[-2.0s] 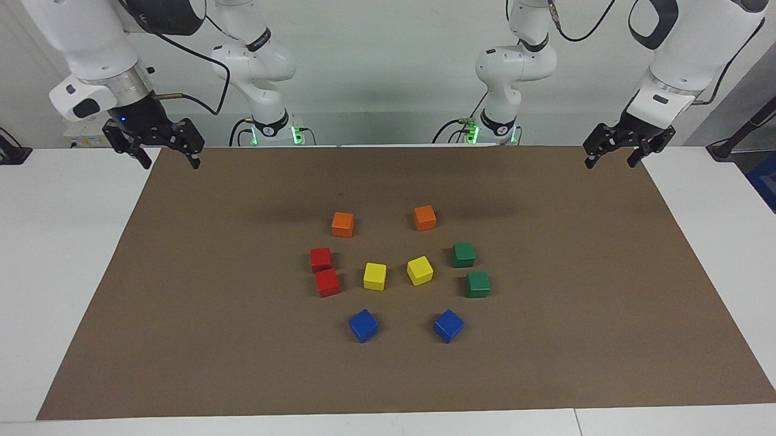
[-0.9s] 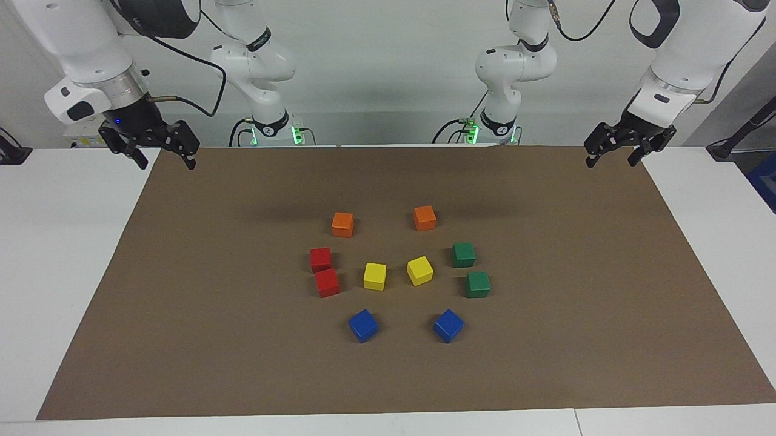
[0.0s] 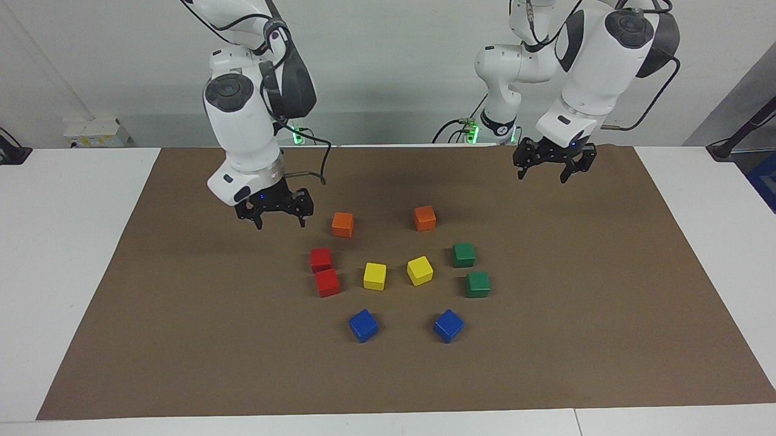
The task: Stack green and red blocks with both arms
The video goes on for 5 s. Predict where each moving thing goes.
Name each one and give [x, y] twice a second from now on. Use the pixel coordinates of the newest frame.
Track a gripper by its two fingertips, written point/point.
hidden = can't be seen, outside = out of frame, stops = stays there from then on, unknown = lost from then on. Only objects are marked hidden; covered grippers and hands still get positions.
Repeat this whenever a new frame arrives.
red block: [320, 259] [320, 259] [320, 259] [320, 259] [320, 259] [319, 259] [298, 258] [216, 269] stops
green block: [463, 254] [463, 254] [463, 254] [463, 254] [463, 254] [463, 254] [473, 250] [581, 203] [611, 205] [594, 219] [586, 230]
robot's left gripper: [522, 177]/[562, 180] [477, 206]/[513, 209] [455, 232]/[488, 233] [450, 254]/[482, 252] [448, 262]/[479, 260] [451, 263]/[469, 262] [466, 255]/[485, 253] [568, 206]/[588, 206] [594, 217]/[613, 218] [578, 229]/[596, 231] [575, 237]/[593, 238]
robot's right gripper: [264, 228]/[303, 226] [287, 240]/[323, 237] [294, 252]/[330, 249] [297, 257]/[331, 254] [305, 261]/[339, 259] [310, 262]/[329, 260] [256, 255]/[278, 255] [206, 270]/[228, 268] stops

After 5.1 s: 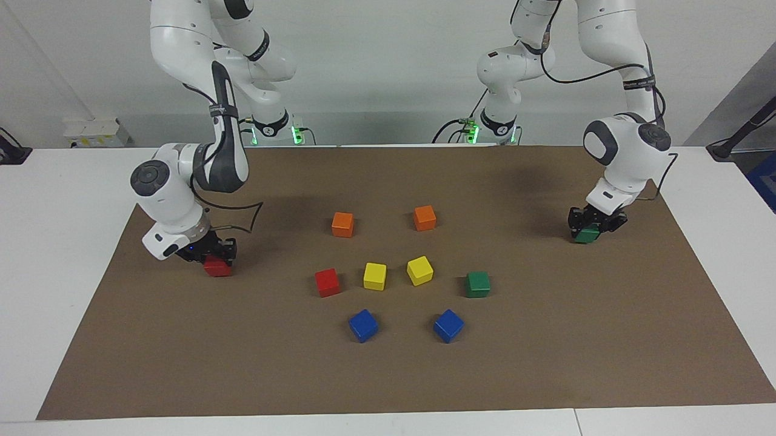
green block: [478, 285] [478, 285] [478, 285] [478, 285] [478, 285] [478, 285] [478, 285] [478, 285] [488, 276] [535, 248] [617, 218]
robot's left gripper: [575, 237]/[593, 239] [574, 239]/[593, 240] [579, 234]/[611, 238] [556, 230]/[595, 236] [476, 256]/[513, 262] [466, 287]/[501, 293] [465, 289]/[499, 295] [466, 291]/[493, 294] [471, 287]/[491, 289] [531, 247]/[553, 248] [610, 220]/[632, 223]
robot's right gripper: [208, 265]/[227, 264] [207, 267]/[227, 266] [206, 267]/[229, 265] [196, 258]/[230, 256] [215, 234]/[257, 235] [285, 258]/[324, 256] [311, 269]/[349, 265] [303, 277]/[340, 272] [295, 276]/[332, 269] [301, 281]/[337, 274] [304, 285]/[340, 278]

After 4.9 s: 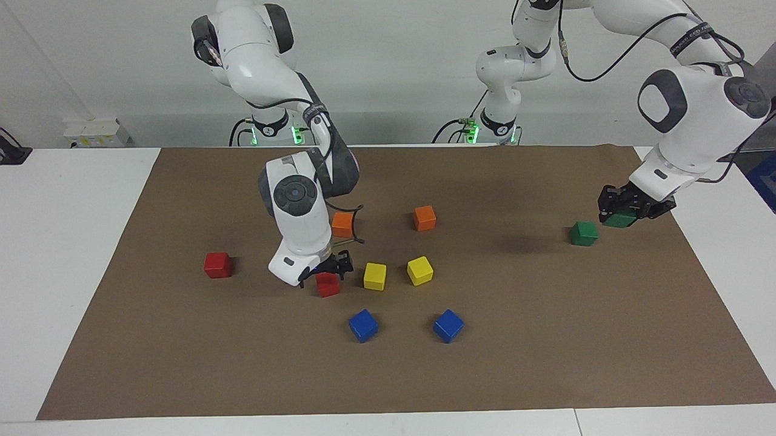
red block: [327, 282] [327, 282] [327, 282] [327, 282] [325, 282] [295, 276] [211, 246] [190, 252] [196, 253] [201, 254] [204, 255]
green block: [621, 216] [609, 224] [600, 223] [599, 225] stops
robot's left gripper: [597, 221]/[620, 224] [594, 229]/[614, 231] [589, 228]/[608, 229] [587, 232]/[606, 233] [584, 233]/[603, 234] [585, 234]/[603, 235] [580, 233]/[611, 235] [587, 227]/[620, 230] [618, 203]/[658, 205] [610, 184]/[650, 184] [604, 180]/[645, 181]
robot's right gripper: [303, 284]/[339, 278] [305, 287]/[341, 280] [307, 289]/[342, 282] [315, 285]/[348, 278] [320, 284]/[340, 280] [287, 279]/[308, 277] [202, 245]/[224, 245] [180, 249]/[201, 249] [190, 252]/[212, 251] [194, 253]/[216, 251] [197, 256]/[218, 254]

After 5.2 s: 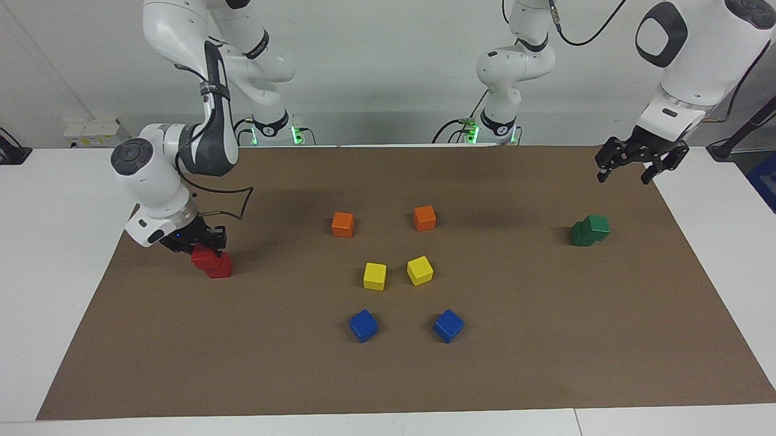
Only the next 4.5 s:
robot's left gripper: [600, 177]/[641, 178] [590, 169]/[630, 168] [590, 163]/[630, 162] stops
robot's right gripper: [198, 256]/[219, 255] [200, 257]/[221, 255] [200, 257]/[221, 256] [200, 257]/[221, 256] [200, 257]/[221, 256] [192, 256]/[227, 253] [182, 243]/[220, 240] [161, 196]/[204, 193] [159, 177]/[202, 175] [152, 172]/[197, 169]

